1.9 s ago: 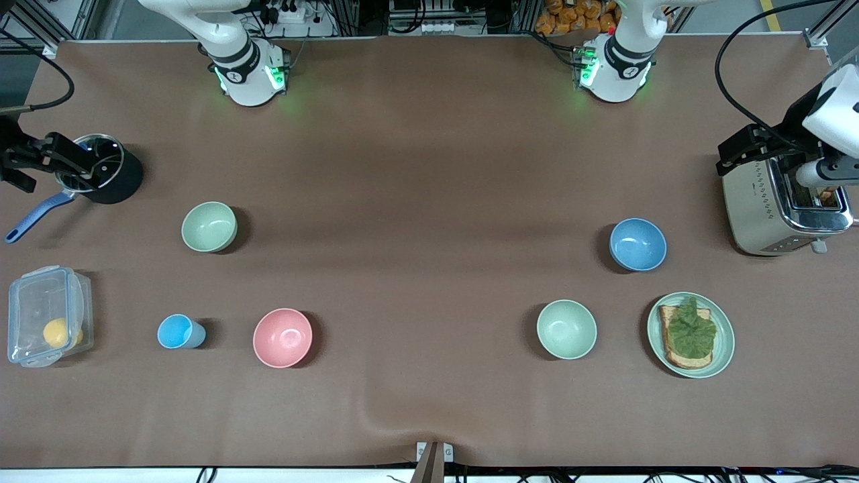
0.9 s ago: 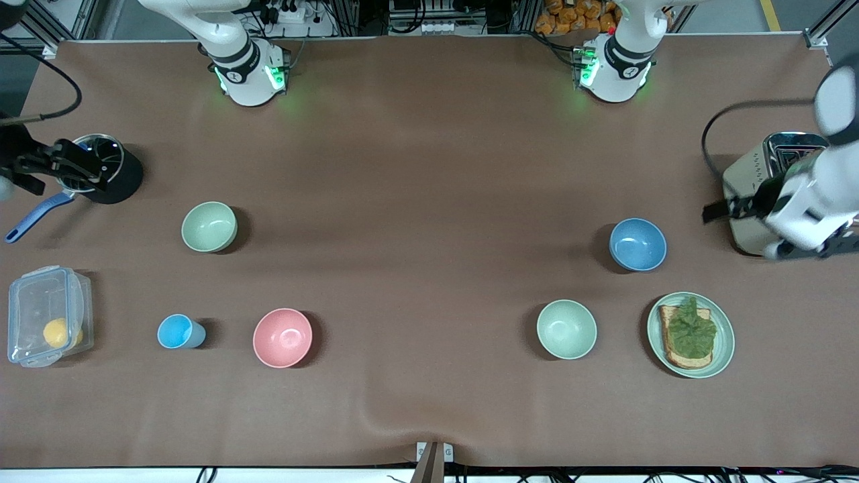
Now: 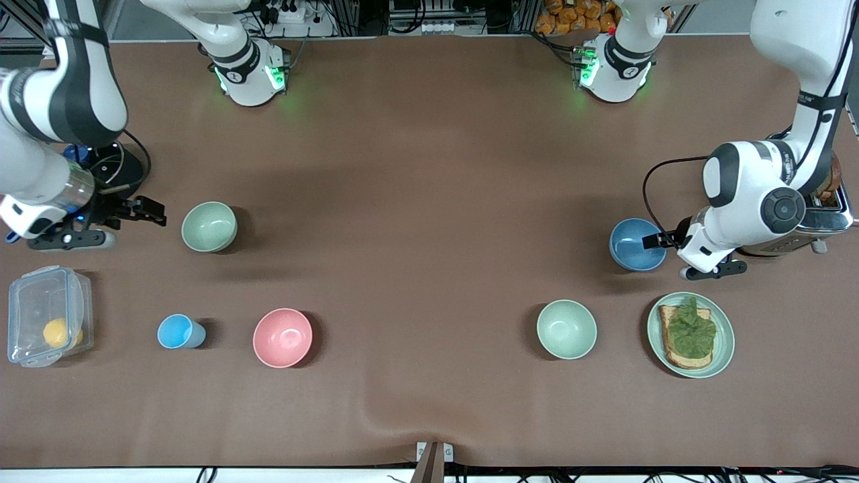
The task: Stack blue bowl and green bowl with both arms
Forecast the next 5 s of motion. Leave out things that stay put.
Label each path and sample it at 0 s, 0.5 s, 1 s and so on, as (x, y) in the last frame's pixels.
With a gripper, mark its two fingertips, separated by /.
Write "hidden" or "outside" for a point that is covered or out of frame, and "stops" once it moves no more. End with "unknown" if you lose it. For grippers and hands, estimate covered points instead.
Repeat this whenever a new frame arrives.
green bowl: (209, 227) (209, 227) (209, 227) (209, 227) (219, 226) (232, 223) (283, 219) (339, 216) (395, 214) (438, 216) (450, 216)
blue bowl: (638, 244) (638, 244) (638, 244) (638, 249) (639, 256) (635, 256) (635, 256) (632, 256) (627, 255) (619, 255) (585, 250)
robot's left gripper: (647, 246)/(682, 240) (645, 248)/(672, 244) (650, 250)/(674, 246) (658, 249)/(663, 248) (662, 252)/(664, 252) (659, 254)/(661, 254) (660, 255)/(662, 255) (661, 255)/(663, 254) (654, 254)/(656, 254) (647, 253)/(649, 253) (614, 248)/(616, 248)
robot's right gripper: (120, 226)/(162, 222) (149, 223)/(186, 220) (157, 232)/(189, 227) (178, 233)/(192, 231) (193, 228)/(194, 228) (207, 221)/(208, 221) (255, 213)/(257, 213) (319, 204)/(320, 205) (380, 198)/(381, 199) (422, 202)/(423, 203) (434, 202)/(435, 203)

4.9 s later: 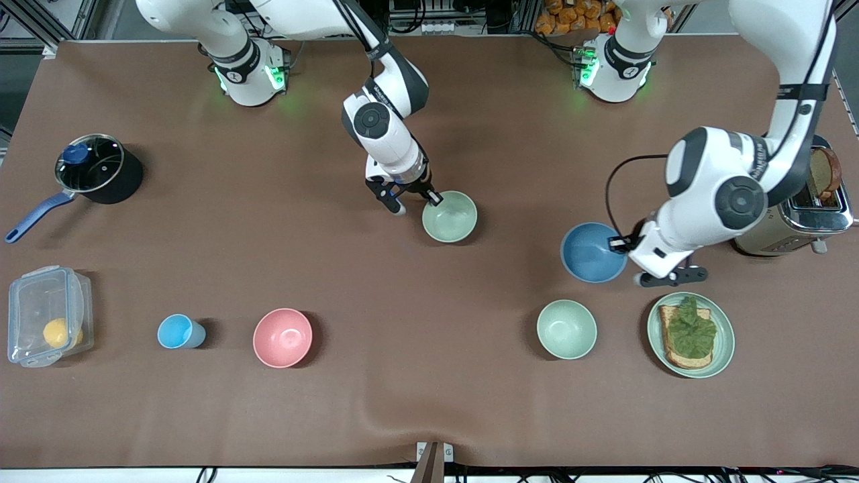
blue bowl: (593, 252) (543, 237) (517, 224) (494, 213) (469, 205) (458, 207) (456, 210) (455, 214) stops
robot's left gripper: (622, 250)/(624, 250) (569, 233)/(572, 232) (543, 219)/(545, 219) (521, 209)/(523, 208) (492, 200)/(494, 199) (481, 201)/(483, 201) (479, 205)/(481, 205) (478, 208)/(480, 208) (478, 211)/(480, 210) stops
robot's right gripper: (434, 202)/(435, 202) (436, 201)/(441, 206) (424, 196)/(441, 219) (399, 201)/(411, 232) (406, 207)/(413, 239) (412, 208)/(417, 239) stops

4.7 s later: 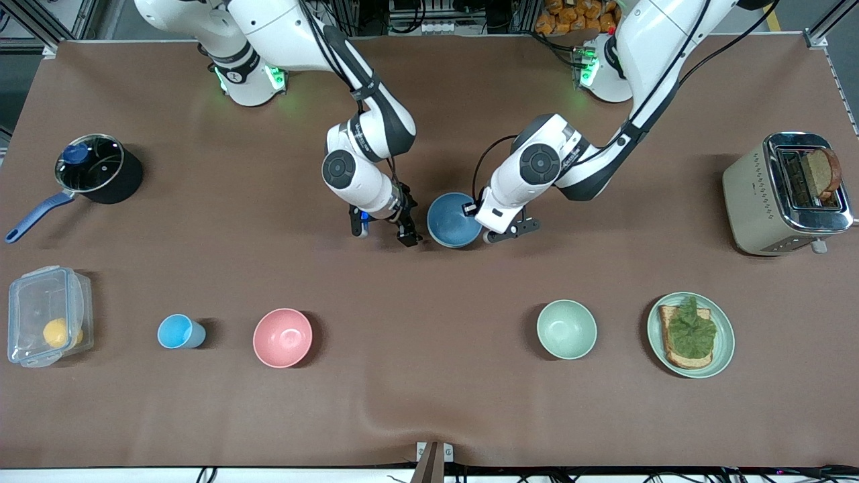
robot's left gripper: (477, 213)/(478, 212) (468, 218)/(485, 212) (472, 224)/(507, 211) (537, 227)/(577, 208) (596, 217)/(641, 197) (639, 213)/(688, 197) (697, 206)/(750, 196) (701, 197)/(756, 189) stops
robot's right gripper: (415, 207)/(419, 239) (415, 207)/(419, 239) (413, 205)/(419, 236) (377, 199)/(389, 230) (293, 182)/(315, 213) (262, 178)/(288, 209) (206, 183)/(235, 212) (140, 195)/(173, 219) (100, 192)/(139, 212) (67, 196)/(107, 213) (74, 191)/(117, 204)

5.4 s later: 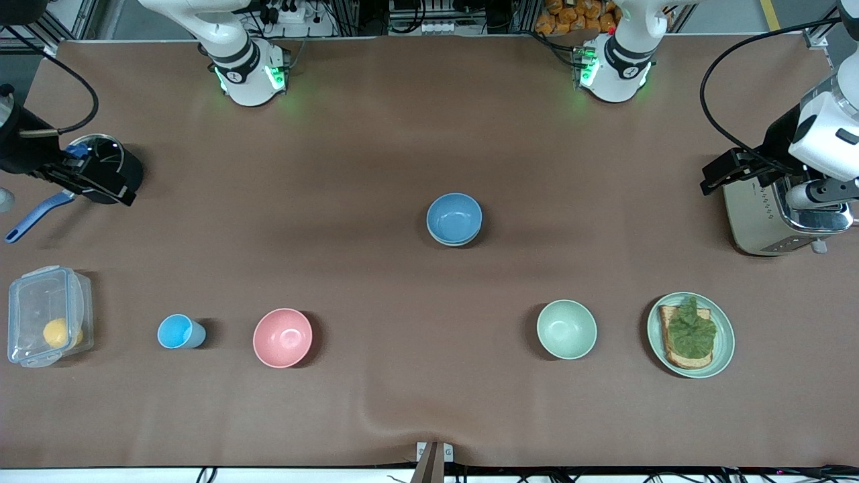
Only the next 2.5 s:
robot's right gripper: (85, 191)/(131, 201) (81, 191)/(126, 202) (82, 191)/(127, 202) (68, 192)/(120, 203) stops

